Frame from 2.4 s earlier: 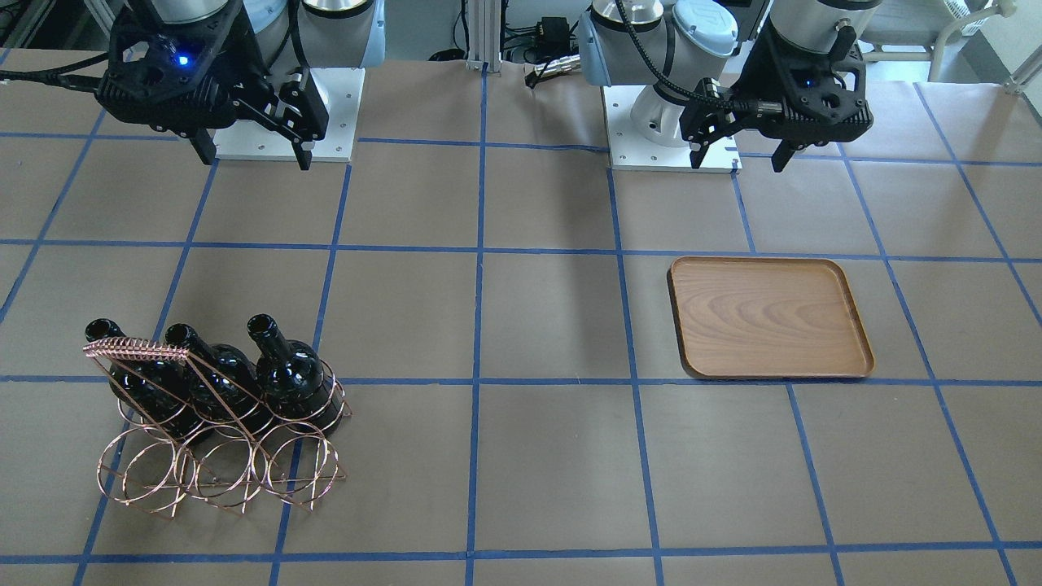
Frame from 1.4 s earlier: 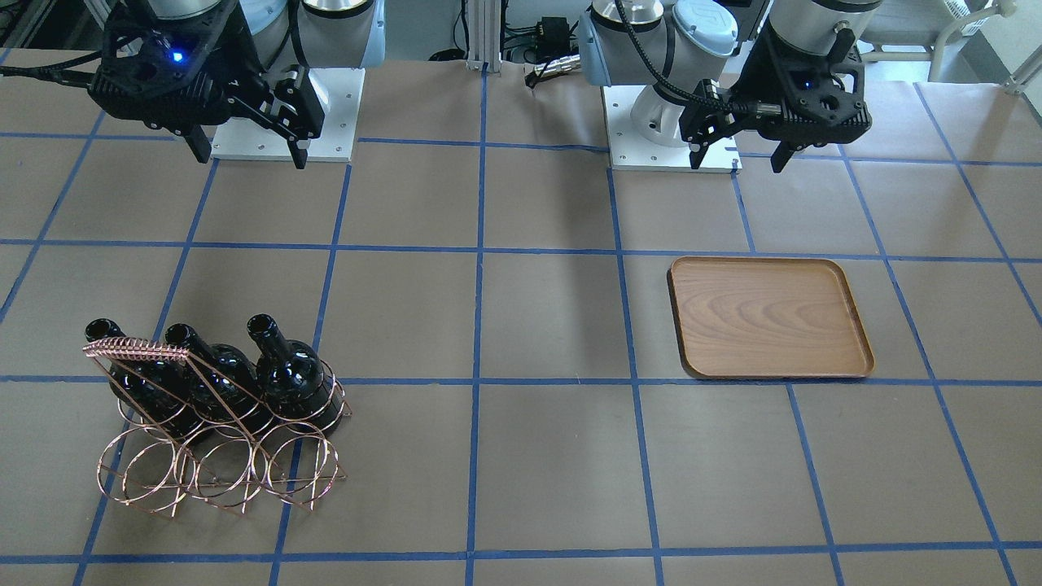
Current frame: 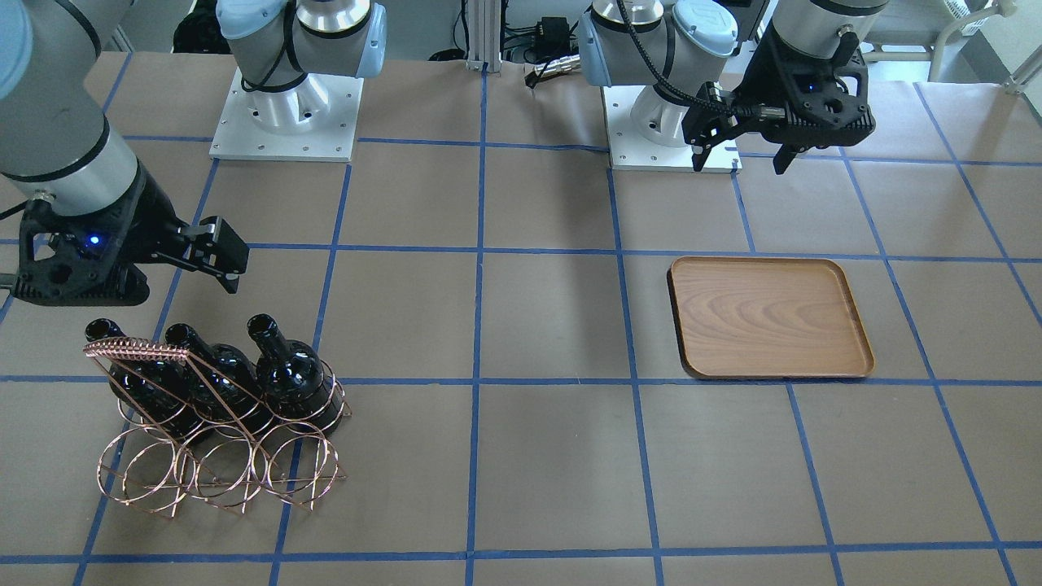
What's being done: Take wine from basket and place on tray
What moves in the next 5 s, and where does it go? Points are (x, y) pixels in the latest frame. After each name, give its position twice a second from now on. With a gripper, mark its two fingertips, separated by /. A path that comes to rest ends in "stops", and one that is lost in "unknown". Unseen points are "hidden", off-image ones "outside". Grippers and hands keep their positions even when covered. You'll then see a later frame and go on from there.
dark wine bottle: (221, 384) (221, 384) (221, 384) (224, 375) (237, 323) (251, 272) (325, 266) (430, 284) (483, 293) (513, 298) (543, 302)
robot's left gripper: (772, 170)/(698, 168) (771, 171)/(697, 168) (770, 171)/(697, 168) (771, 171)/(697, 168) (770, 171)/(696, 169) (773, 170)/(700, 168) (777, 172)/(704, 170) (785, 173)/(711, 170) (809, 175)/(734, 172) stops
robot's right gripper: (228, 285)/(140, 285) (219, 334)/(137, 336) (214, 356)/(147, 357) (196, 360)/(167, 361) (170, 313)/(137, 314) (184, 205)/(149, 205) (338, 204)/(309, 203) (450, 234)/(423, 231) (517, 254)/(492, 249) (566, 253)/(542, 247) (572, 255)/(546, 249)

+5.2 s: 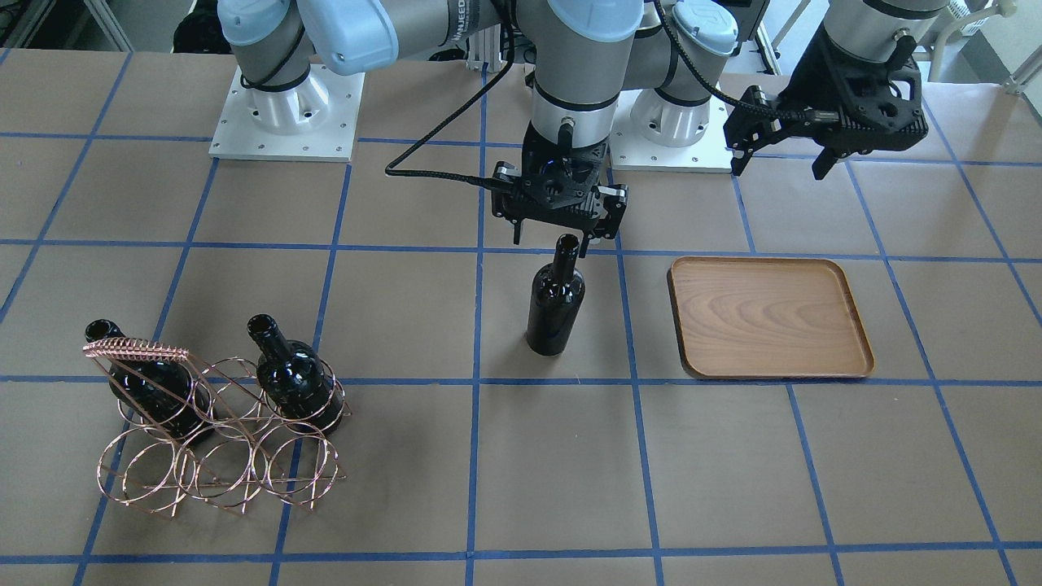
dark wine bottle: (555, 304) (555, 304) (555, 304) (555, 304) (555, 304) (555, 304) (555, 304) (555, 304) (553, 304) (552, 304) (648, 304)
robot's left gripper: (810, 176)/(736, 172) (811, 180)/(737, 176) (785, 194)/(711, 189) (685, 198)/(610, 193) (626, 218)/(553, 210) (608, 255)/(543, 248) (598, 266)/(542, 260) (586, 272)/(550, 268) (581, 273)/(554, 270) (577, 271)/(554, 268) (646, 268)/(621, 264)
robot's right gripper: (575, 256)/(521, 244) (478, 229)/(397, 217) (331, 199)/(238, 203) (299, 192)/(202, 199) (301, 179)/(206, 185) (286, 162)/(189, 165) (288, 167)/(190, 170) stops

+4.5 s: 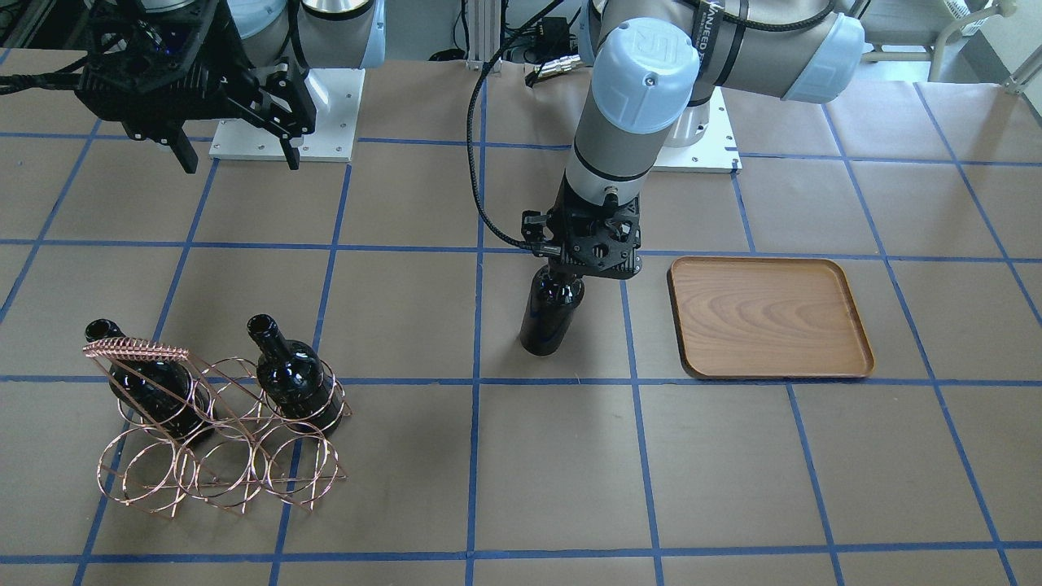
dark wine bottle: (552, 304) (648, 304) (744, 304) (797, 300) (803, 289) (809, 279) stops
robot's left gripper: (577, 271)/(554, 268) (646, 268)/(621, 264) (800, 275)/(774, 271) (854, 258)/(831, 254) (858, 253)/(836, 250) (855, 251)/(834, 249) (855, 253)/(833, 250) (855, 254)/(834, 251) (861, 254)/(832, 250) (886, 244)/(830, 238) (914, 204)/(843, 207)

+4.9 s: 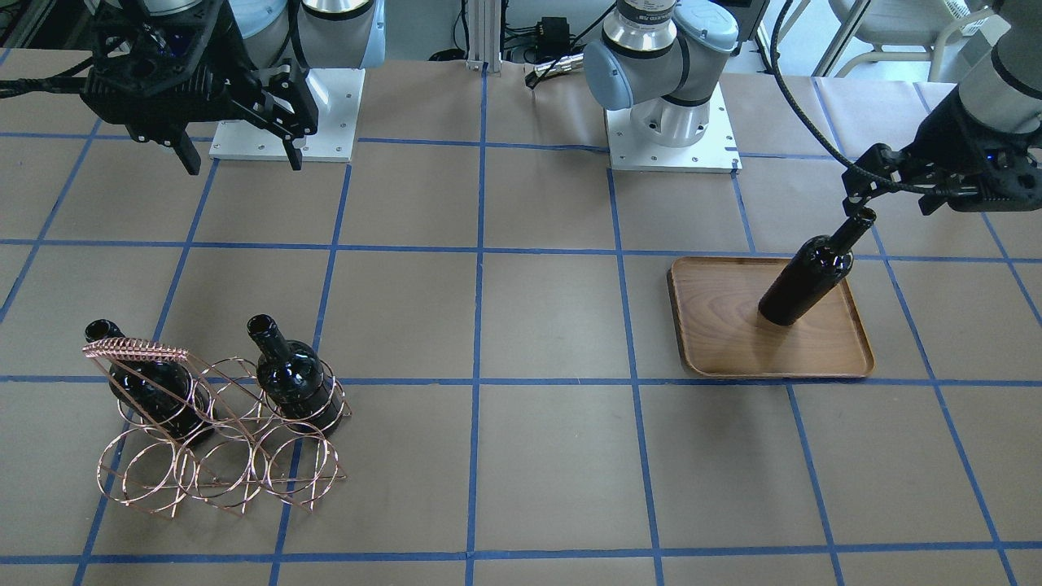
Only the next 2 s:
robot's left gripper: (915, 210)/(845, 211) (838, 188)/(761, 191) (767, 175)/(687, 172) (749, 180)/(671, 173) (745, 181)/(668, 174)

